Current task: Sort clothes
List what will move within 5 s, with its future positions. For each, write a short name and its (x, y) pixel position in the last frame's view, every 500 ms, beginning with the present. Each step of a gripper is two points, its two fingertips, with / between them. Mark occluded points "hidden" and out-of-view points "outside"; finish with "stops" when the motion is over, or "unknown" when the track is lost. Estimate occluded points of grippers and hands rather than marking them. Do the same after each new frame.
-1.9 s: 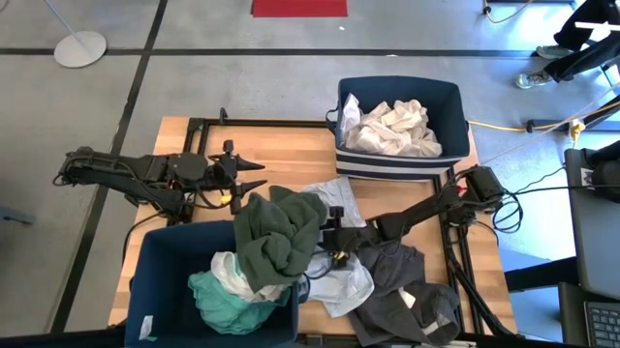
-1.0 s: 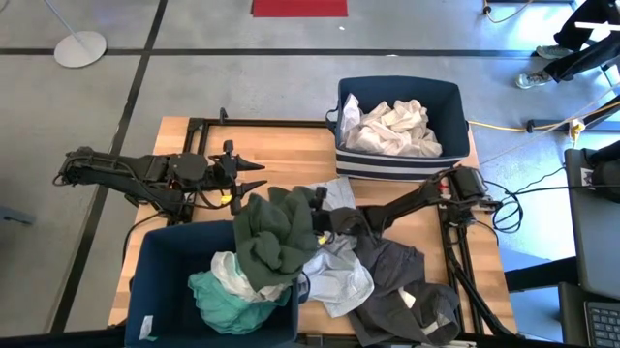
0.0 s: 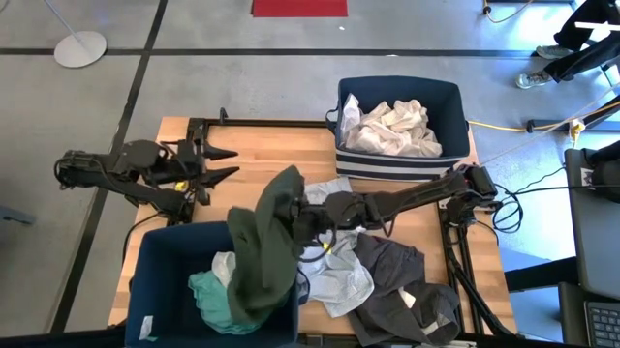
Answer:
dark green garment: (265, 246) (262, 260) (263, 264) (262, 263) (262, 263) (265, 267) (268, 273) stops
robot's left gripper: (239, 155)/(240, 168) (236, 155)/(237, 167) (237, 156)/(238, 169) (241, 160)/(242, 172) (253, 172)/(254, 184) (249, 198)/(248, 210) (264, 225)/(257, 236) (251, 251)/(242, 261) (251, 249)/(247, 261) (251, 250)/(248, 262) (243, 224)/(242, 237)
robot's right gripper: (263, 215)/(263, 213) (257, 251)/(256, 249) (253, 269)/(252, 267) (272, 265)/(265, 244) (325, 256)/(324, 234) (349, 234)/(353, 219) (340, 224)/(348, 211) stops

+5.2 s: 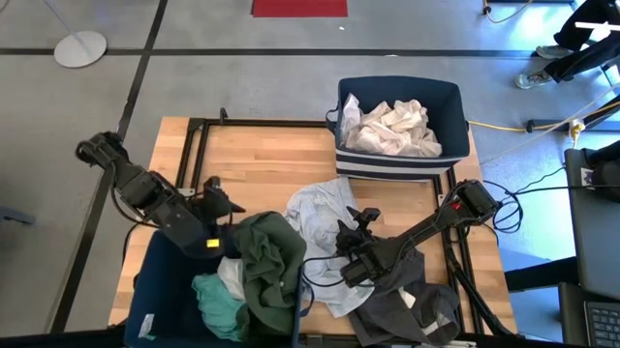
dark green garment: (270, 272) (270, 272) (270, 272) (270, 272) (263, 269) (250, 276) (246, 278) (254, 274) stops
robot's left gripper: (246, 212)/(247, 225) (252, 219)/(253, 231) (251, 227)/(251, 233) (252, 230)/(252, 231) (241, 235)/(240, 235) (192, 294)/(191, 295) (224, 253)/(223, 254) (241, 256)/(241, 258) (239, 257)/(238, 268) (232, 261)/(230, 272) (236, 216)/(235, 228)

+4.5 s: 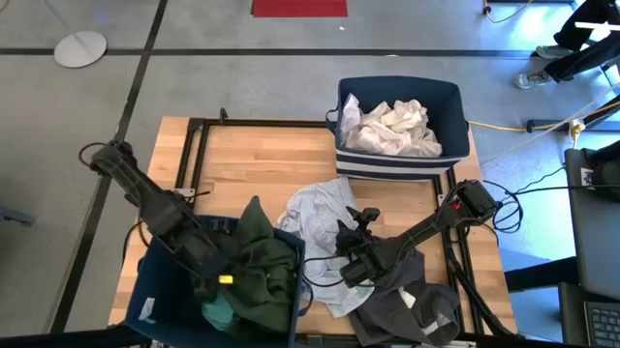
robot's left gripper: (232, 261)/(230, 272) (236, 216)/(235, 228) (244, 214)/(245, 225) (254, 221)/(254, 232) (246, 244)/(245, 245) (230, 263)/(230, 264) (237, 253)/(237, 258) (232, 260)/(230, 272) (241, 208)/(241, 222) (229, 205)/(231, 218) (219, 222)/(220, 234)

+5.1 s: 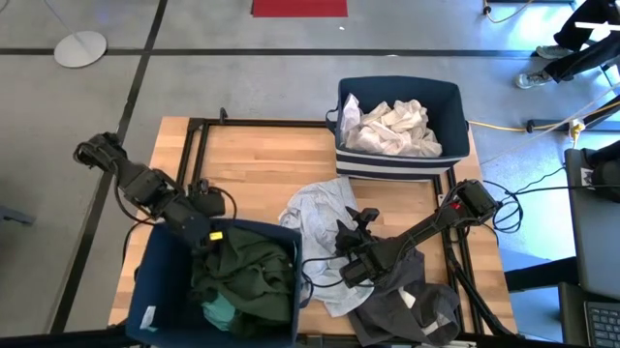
light blue shirt: (327, 247) (327, 247) (327, 247) (327, 247) (326, 245) (326, 241) (331, 230) (333, 217) (329, 204) (315, 200) (292, 201)
robot's left gripper: (222, 216)/(223, 229) (227, 196)/(227, 209) stops
robot's right gripper: (338, 220)/(346, 207) (342, 217)/(348, 204) (344, 252)/(344, 234) (328, 263)/(327, 245) (318, 252)/(316, 235) (319, 242)/(318, 232) (334, 222)/(334, 221) (338, 203)/(338, 202) (337, 183)/(337, 183) (333, 161)/(333, 160) (306, 160)/(306, 160)

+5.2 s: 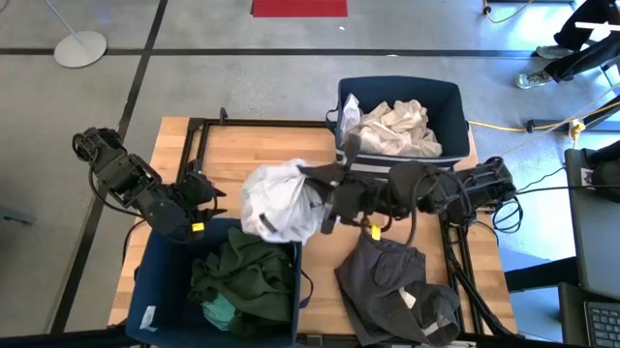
light blue shirt: (283, 201) (266, 229) (251, 251) (249, 256) (249, 260) (246, 262) (241, 263) stops
robot's left gripper: (226, 196)/(227, 210) (227, 194)/(228, 208) (227, 194)/(228, 208) (228, 195)/(229, 208) (262, 225)/(262, 240) (253, 271)/(249, 284) (242, 277)/(238, 290) (238, 275)/(233, 288) (234, 251)/(230, 265) stops
robot's right gripper: (295, 170)/(295, 169) (259, 227)/(259, 226) (244, 255)/(243, 251) (269, 260)/(265, 238) (321, 241)/(324, 219) (342, 224)/(350, 206) (341, 223)/(348, 205) (339, 222)/(346, 205) (315, 240)/(317, 221) (300, 241)/(302, 221) (291, 224)/(292, 215)

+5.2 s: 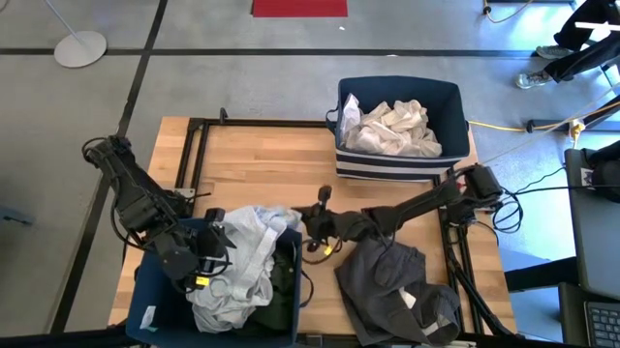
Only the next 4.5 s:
light blue shirt: (238, 265) (242, 258) (239, 276) (239, 278) (239, 279) (246, 278) (244, 279) (231, 284) stops
robot's left gripper: (236, 249)/(232, 263) (232, 244)/(228, 258) (226, 214)/(224, 228) (231, 200)/(232, 214) (244, 213)/(244, 228) (264, 239)/(262, 254) (270, 257)/(268, 271) (249, 259)/(248, 271) (245, 260)/(241, 274) (236, 262)/(231, 276)
robot's right gripper: (292, 210)/(292, 209) (275, 199)/(276, 197) (275, 231)/(275, 230) (268, 260)/(268, 258) (265, 255)/(261, 238) (302, 247)/(303, 224) (343, 245)/(346, 224) (356, 261)/(361, 241) (365, 280)/(372, 261) (365, 305)/(374, 288)

